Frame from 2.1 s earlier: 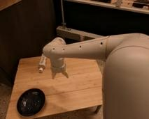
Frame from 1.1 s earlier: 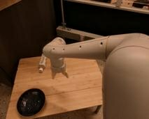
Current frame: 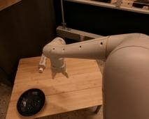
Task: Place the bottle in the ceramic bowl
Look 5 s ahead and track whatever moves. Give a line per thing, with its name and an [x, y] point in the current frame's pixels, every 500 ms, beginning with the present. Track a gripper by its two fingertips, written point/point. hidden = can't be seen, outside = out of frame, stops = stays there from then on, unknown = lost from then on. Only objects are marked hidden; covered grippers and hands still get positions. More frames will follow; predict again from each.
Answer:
robot's right gripper: [53, 77]/[68, 76] [52, 71]/[66, 70] [47, 59]/[60, 57] [42, 53]/[54, 53] [36, 55]/[49, 55] [37, 57]/[49, 57] [37, 57]/[49, 57] [37, 59]/[49, 59] [38, 60]/[49, 61] [37, 62]/[48, 62] [41, 63]/[44, 63]

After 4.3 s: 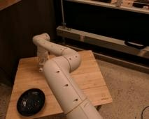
clear plastic bottle with white cap: [43, 62] [43, 62] [43, 62] [43, 63] [40, 71] [36, 79] [35, 81] [33, 82] [29, 84] [25, 89] [22, 93]
robot's right gripper: [37, 62]/[49, 62] [39, 63]/[46, 63] [42, 63]/[43, 63] [44, 62]/[45, 62] [45, 70]/[46, 70] [40, 80]/[41, 80] [37, 83]/[38, 82] [37, 83]/[38, 82] [31, 86]/[32, 85] [27, 91]/[28, 90] [24, 93]/[25, 92]

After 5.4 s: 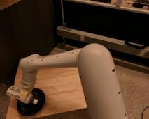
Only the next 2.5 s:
clear plastic bottle with white cap: [21, 95] [26, 98] [27, 96] stops
robot's right gripper: [23, 98]/[26, 94] [26, 102]/[32, 95] [26, 102]/[32, 95] [26, 102]/[32, 95] [27, 102]/[32, 95] [24, 105]/[34, 92]

